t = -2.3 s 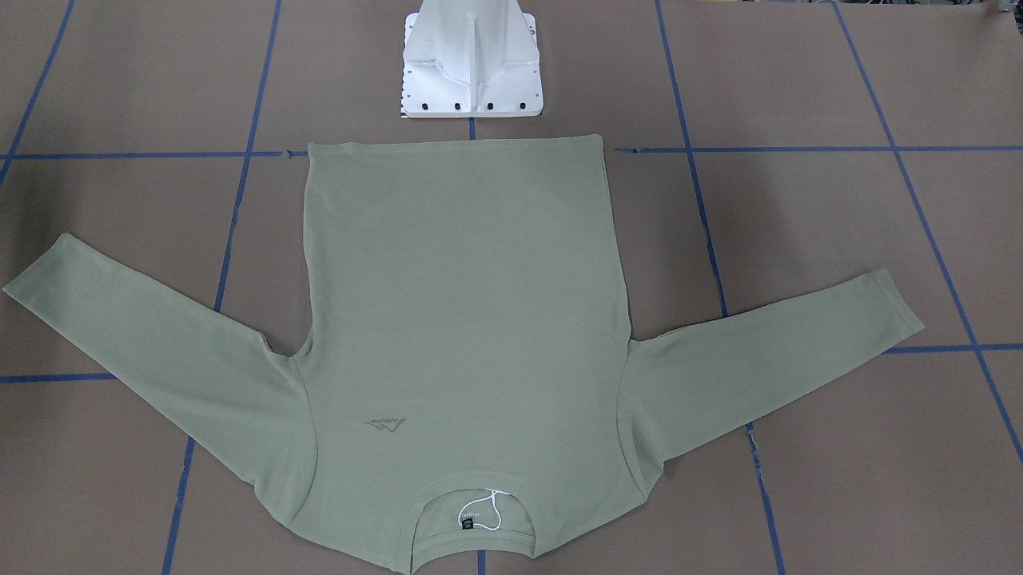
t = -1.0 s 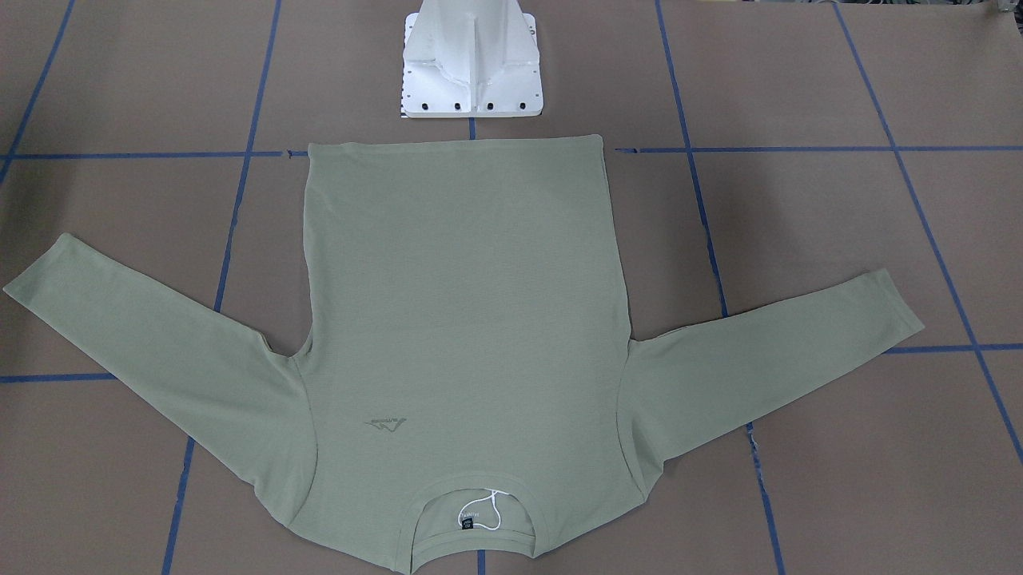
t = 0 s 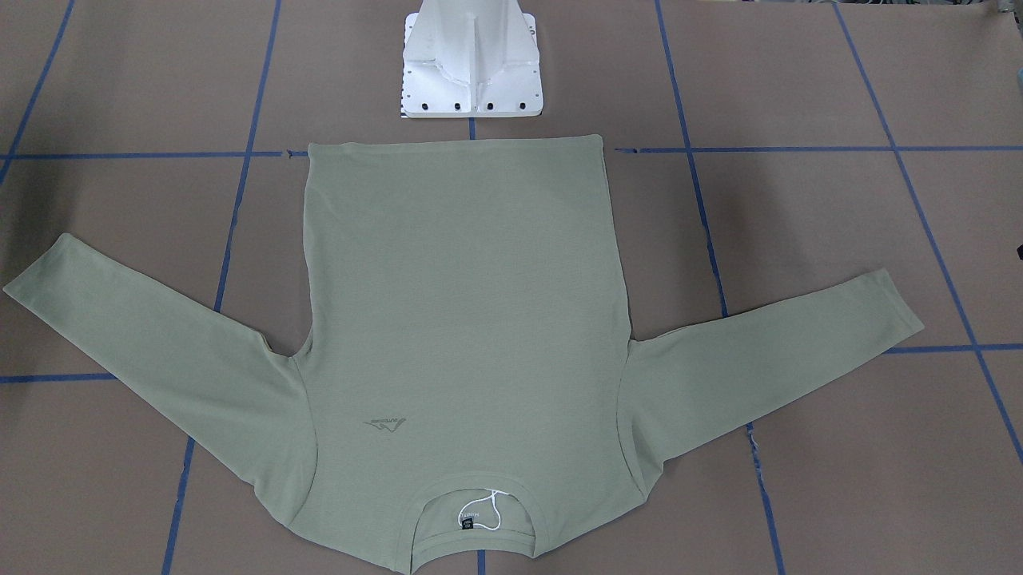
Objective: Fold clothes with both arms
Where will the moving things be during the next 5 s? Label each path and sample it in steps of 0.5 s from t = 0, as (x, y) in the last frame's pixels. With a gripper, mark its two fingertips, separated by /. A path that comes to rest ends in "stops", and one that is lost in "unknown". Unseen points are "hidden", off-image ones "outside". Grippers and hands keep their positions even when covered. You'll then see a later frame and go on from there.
green long-sleeve shirt: (464, 355) (464, 355) (464, 355) (464, 355) (464, 355) (464, 355) (466, 355) (471, 356) (478, 356) (487, 355) (497, 355)
robot's left gripper: outside outside/(1011, 258) outside/(1010, 258) outside/(1010, 258) outside/(1010, 258) outside/(1010, 258) outside/(1010, 257) outside/(1010, 258) outside/(1010, 259) outside/(1009, 259) outside/(998, 253)
robot's right gripper: outside (13, 297)/outside (30, 288)/outside (32, 286)/outside (30, 286)/(8, 286) (24, 287)/(23, 287) (42, 284)/(41, 284) (135, 289)/(133, 289) (325, 324)/(324, 324) (519, 356)/(517, 356) (616, 338)/(614, 338)

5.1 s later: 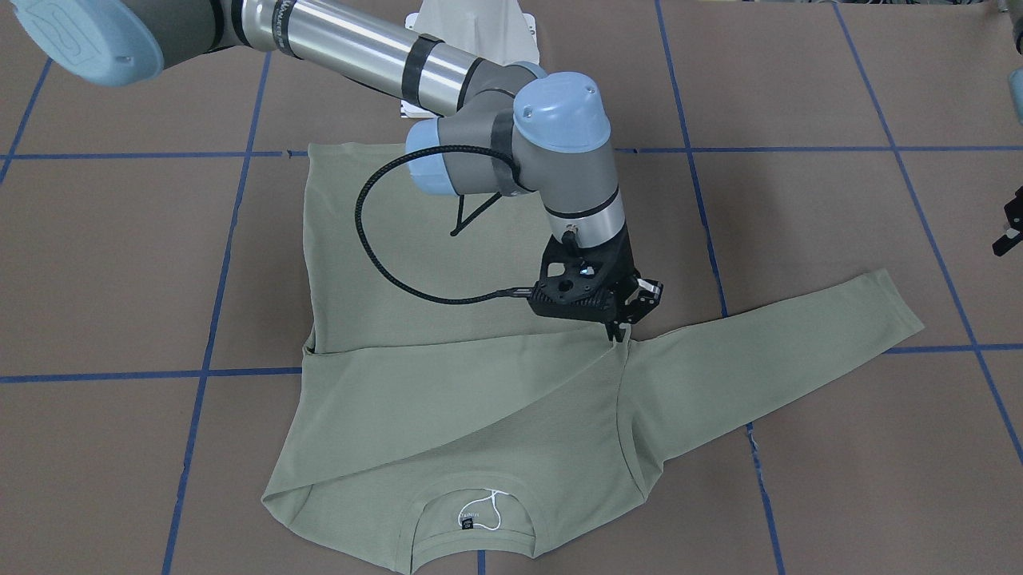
robot's left gripper: outside/(997, 252) outside/(995, 251) outside/(975, 254) (964, 312)/(909, 291) (960, 325)/(909, 312) (963, 326)/(917, 317) (947, 322)/(907, 313) (931, 317)/(895, 307) (921, 318)/(888, 309) (911, 320)/(888, 313) (885, 313)/(884, 312)
robot's right gripper: (625, 334)/(623, 334) (645, 331)/(643, 331) (656, 348)/(647, 347) (689, 343)/(631, 338) (623, 350)/(558, 337) (477, 351)/(421, 335) (404, 343)/(352, 329) stops

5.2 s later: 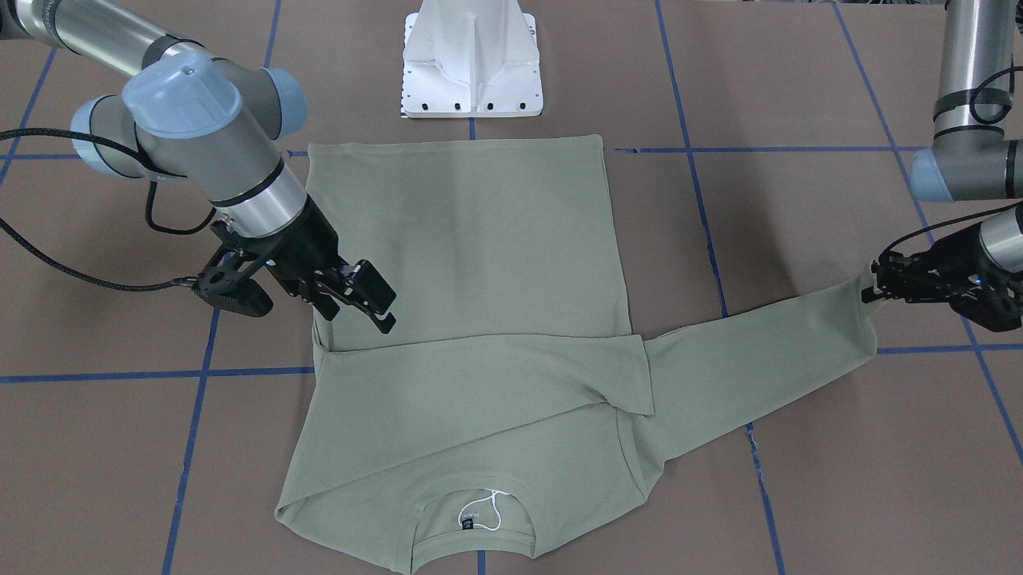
green long-sleeve shirt: (499, 355) (493, 355) (482, 355) (475, 355) stops
robot's left gripper: (867, 301)/(866, 301) (794, 283)/(793, 282) (586, 286)/(585, 286) (394, 350)/(392, 350) (346, 368)/(345, 368) (340, 363)/(319, 362) (370, 311)/(328, 303) (462, 238)/(425, 226) (529, 209)/(495, 198) (552, 209)/(517, 200) (555, 210)/(519, 201)
robot's right gripper: (390, 330)/(339, 318) (259, 323)/(210, 312) (88, 316)/(31, 311) (4, 314)/outside outside outside (59, 294)/(6, 293) (219, 245)/(176, 239) (298, 188)/(259, 182) (330, 147)/(291, 139) (328, 147)/(290, 138)

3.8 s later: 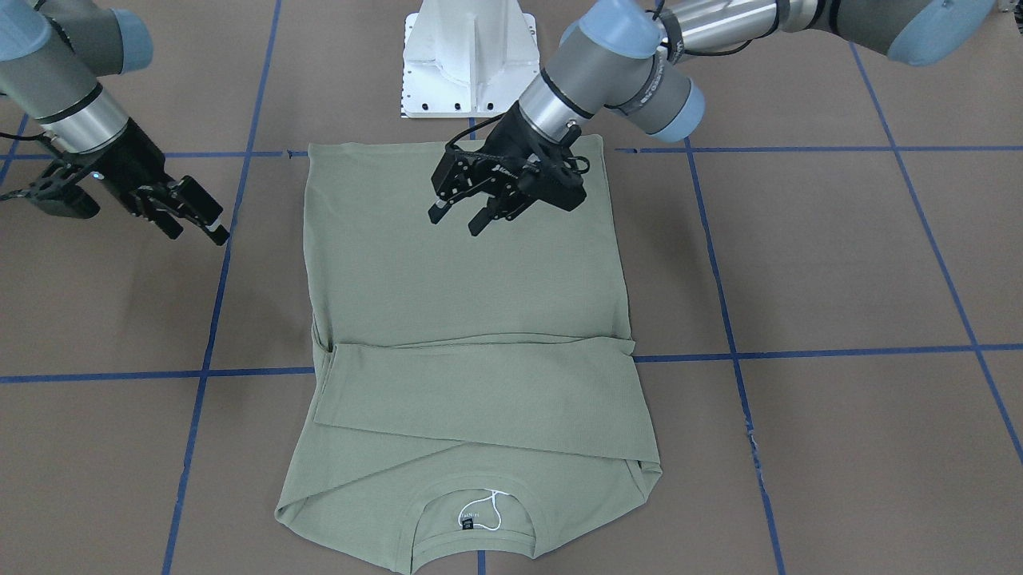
robot's left gripper: (506, 214)/(472, 202) (546, 209)/(512, 199) (554, 209)/(519, 201) (555, 210)/(519, 201) (556, 210)/(519, 201) (561, 211)/(525, 203) (572, 207)/(537, 202) (585, 171)/(550, 179) (600, 144)/(569, 157) (597, 135)/(569, 147) (603, 138)/(579, 149)
robot's right gripper: (269, 210)/(229, 204) (319, 163)/(280, 155) (328, 144)/(290, 136) (329, 149)/(293, 141) (329, 152)/(299, 145) (316, 153)/(314, 152) (319, 143)/(318, 143) (320, 133)/(319, 133) stops

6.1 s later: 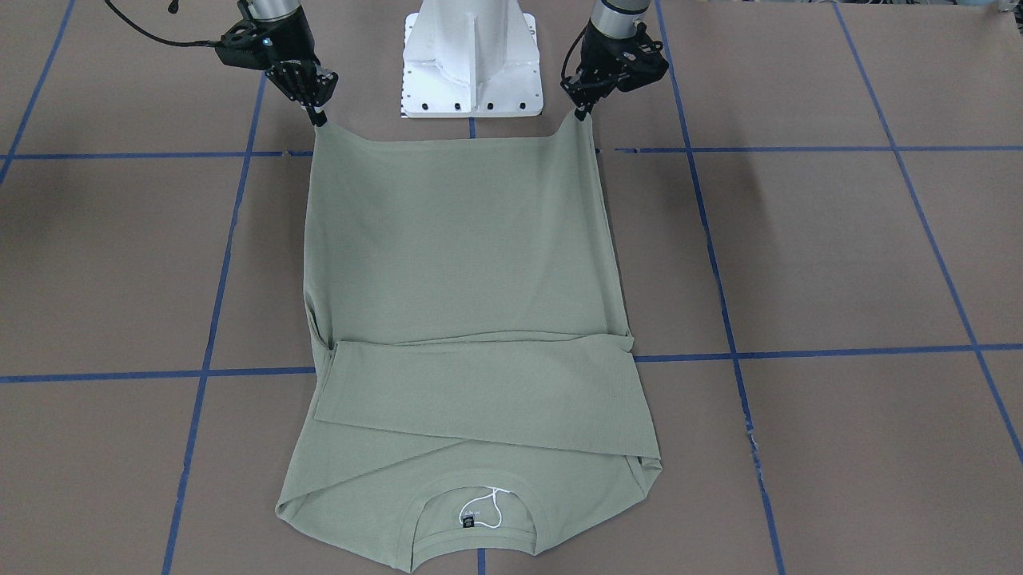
green long-sleeve shirt: (468, 348) (468, 336) (469, 345) (469, 370) (470, 391) (469, 398) stops
robot's left gripper: (567, 95)/(566, 96) (565, 90)/(563, 90) (598, 207)/(596, 207) (639, 333)/(637, 333) (665, 411)/(663, 411) (673, 443)/(671, 443) (672, 446)/(666, 447) (675, 444)/(664, 446) (679, 443)/(657, 446) stops
robot's right gripper: (316, 103)/(315, 103) (293, 102)/(292, 102) (306, 214)/(305, 214) (272, 351)/(271, 351) (278, 445)/(277, 444) (268, 485)/(267, 484) (270, 493)/(268, 492) (281, 495)/(274, 492) (309, 441)/(271, 422) (292, 342)/(258, 324) (310, 320)/(278, 303)

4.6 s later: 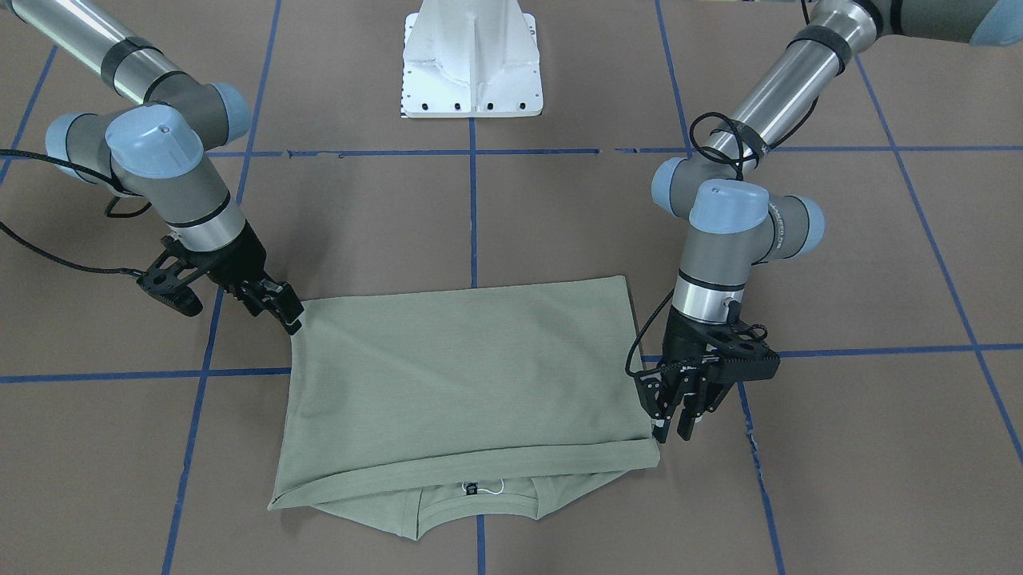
green long-sleeve shirt: (467, 401) (467, 401) (466, 401) (451, 379) (416, 321) (380, 263) (359, 226) (355, 216) stops
robot's left gripper: (682, 438)/(659, 440) (683, 437)/(660, 440) (686, 437)/(663, 439) (686, 435)/(663, 437) (680, 431)/(657, 432) (663, 401)/(640, 400) (647, 383)/(623, 382) (615, 345)/(592, 343) (568, 266)/(544, 265) (537, 225)/(510, 226) (537, 223)/(511, 224)
robot's right gripper: (294, 331)/(261, 314) (314, 319)/(282, 303) (304, 313)/(297, 309) (297, 277)/(296, 276) (263, 169)/(261, 168) (293, 91)/(291, 91) (309, 49)/(301, 47) (326, 50)/(286, 40) (295, 124)/(256, 108) (279, 182)/(244, 163) (275, 194)/(241, 173)

